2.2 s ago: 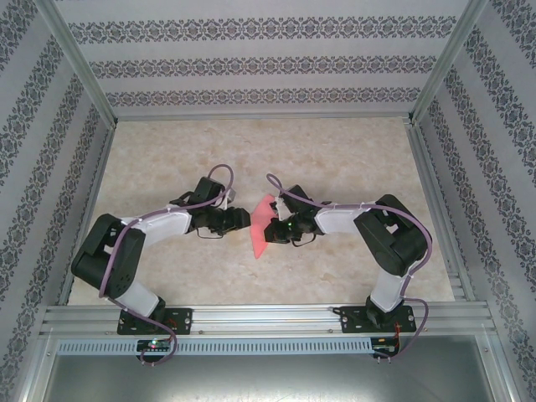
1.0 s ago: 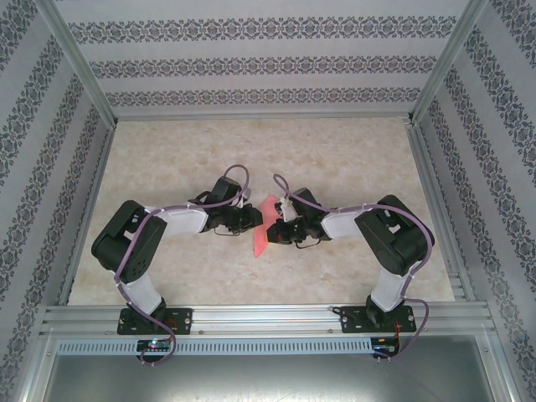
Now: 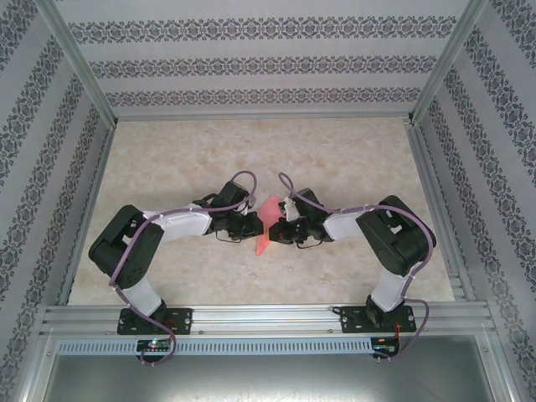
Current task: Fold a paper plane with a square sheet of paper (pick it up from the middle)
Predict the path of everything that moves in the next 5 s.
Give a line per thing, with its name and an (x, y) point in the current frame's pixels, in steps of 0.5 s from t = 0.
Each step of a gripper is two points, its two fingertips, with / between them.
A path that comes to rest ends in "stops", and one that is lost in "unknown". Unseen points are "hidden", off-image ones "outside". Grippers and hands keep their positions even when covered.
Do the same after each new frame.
robot's left gripper: (260, 233)/(263, 233) (256, 240)/(258, 240) (258, 239)/(259, 239) (260, 240)/(261, 240) (261, 238)/(262, 239) (266, 235)/(267, 235) (268, 238)/(269, 238) (270, 238)/(271, 239) (271, 239)/(273, 239) stops
robot's right gripper: (269, 237)/(269, 238) (269, 237)/(269, 237) (269, 237)/(269, 237) (271, 236)/(271, 236) (277, 235)/(277, 235) (278, 234)/(278, 234) (276, 232)/(276, 232) (276, 231)/(276, 232) (281, 229)/(282, 230) (285, 220)/(288, 223) (282, 218)/(286, 222)

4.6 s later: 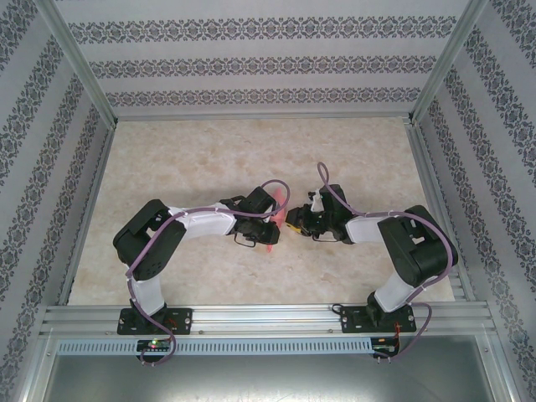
pink folded paper: (275, 217) (275, 217) (274, 216) (274, 215) (273, 214) (270, 214) (268, 214) (266, 214) (264, 213) stops
robot's left gripper: (271, 239)/(276, 240) (270, 238)/(276, 239) (271, 239)/(276, 240) (270, 239)/(276, 240) (268, 237)/(274, 238) (260, 224)/(267, 225) (258, 214)/(265, 214) (260, 212)/(265, 212) (252, 207)/(257, 207) (256, 206)/(256, 206) (258, 206)/(259, 206)
robot's right gripper: (284, 220)/(288, 224) (282, 217)/(286, 221) (279, 220)/(283, 223) (280, 221)/(280, 221) (278, 220)/(278, 220) (278, 222)/(278, 222) (277, 222)/(277, 222) (274, 220)/(274, 220) (272, 220)/(272, 220) (269, 217)/(269, 217) (267, 215)/(267, 215)

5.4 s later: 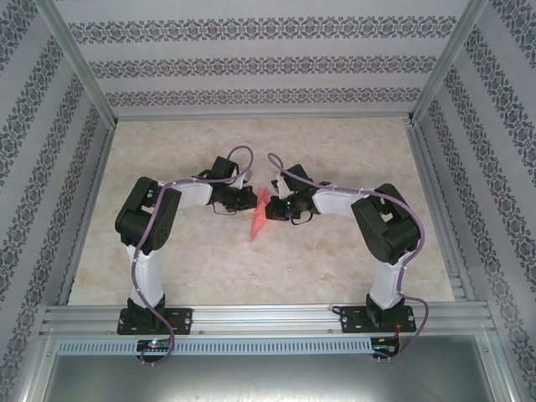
pink folded paper: (261, 211) (259, 211) (258, 211) (254, 210) (249, 210) (249, 210) (252, 210) stops
robot's left gripper: (257, 205)/(257, 205) (256, 205)/(257, 205) (250, 196)/(256, 195) (239, 219)/(247, 219) (242, 233)/(247, 233) (243, 237)/(246, 238) (243, 237)/(244, 237) (242, 236)/(242, 236) (239, 234)/(243, 236) (237, 229)/(244, 232) (240, 233)/(244, 235)
robot's right gripper: (267, 216)/(267, 216) (265, 216)/(265, 216) (264, 215)/(264, 215) (258, 211)/(259, 211) (255, 212)/(256, 212) (256, 213)/(256, 213) (256, 213)/(256, 213) (254, 212)/(254, 212) (257, 213)/(257, 213) stops

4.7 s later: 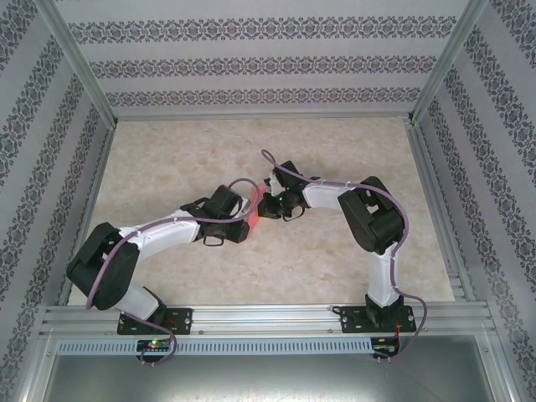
robot's left gripper: (238, 229)/(245, 232) (243, 230)/(247, 231) (249, 227)/(250, 228) (251, 230)/(252, 231) (253, 231)/(254, 231) (253, 230)/(254, 230) (253, 229)/(254, 229) (252, 228)/(252, 228) (251, 228)/(252, 228) stops
robot's right gripper: (260, 215)/(260, 215) (260, 215)/(260, 215) (263, 214)/(263, 214) (263, 214)/(263, 214) (262, 214)/(262, 214) (260, 212)/(263, 213) (267, 211)/(271, 213) (259, 210)/(261, 211) stops

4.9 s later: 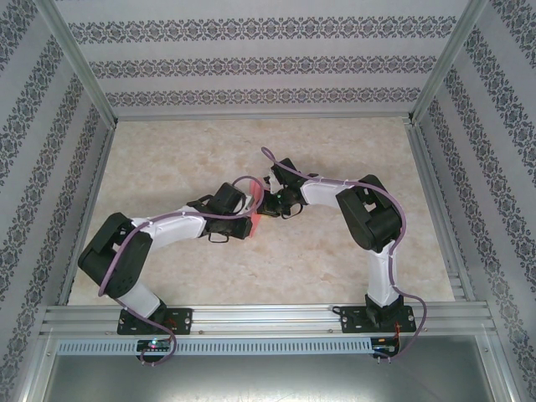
robot's left gripper: (245, 228)/(248, 229) (252, 232)/(253, 232) (253, 234)/(253, 234) (253, 235)/(254, 235) (252, 235)/(252, 235) (256, 226)/(256, 226) (255, 228)/(256, 228) (255, 228)/(255, 228) (254, 227)/(254, 228) stops
robot's right gripper: (259, 213)/(260, 213) (259, 213)/(260, 213) (259, 213)/(260, 213) (259, 213)/(260, 213) (260, 214)/(260, 214) (260, 214)/(260, 214) (262, 215)/(263, 215) (263, 208)/(265, 209) (255, 204)/(257, 205) (252, 202)/(254, 203) (250, 200)/(251, 200)

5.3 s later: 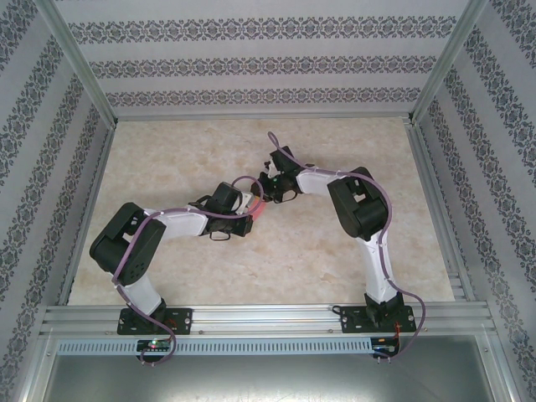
pink folded paper: (257, 204) (257, 203) (257, 202) (254, 202) (252, 204) (251, 204) (250, 204) (248, 205) (246, 205) stops
robot's left gripper: (249, 227)/(250, 227) (249, 227)/(249, 227) (248, 227)/(248, 227) (247, 227)/(248, 228) (246, 228)/(247, 228) (244, 229)/(245, 229) (244, 229)/(244, 229) (243, 229)/(243, 229) (243, 229)/(243, 229) (241, 229)/(243, 229) (236, 216)/(244, 215)
robot's right gripper: (252, 195)/(254, 195) (258, 182)/(260, 183) (264, 181)/(265, 182) (266, 190)/(267, 191) (247, 202)/(248, 202) (246, 201)/(248, 202) (259, 196)/(264, 199) (255, 207)/(258, 209) (253, 205)/(254, 205) stops

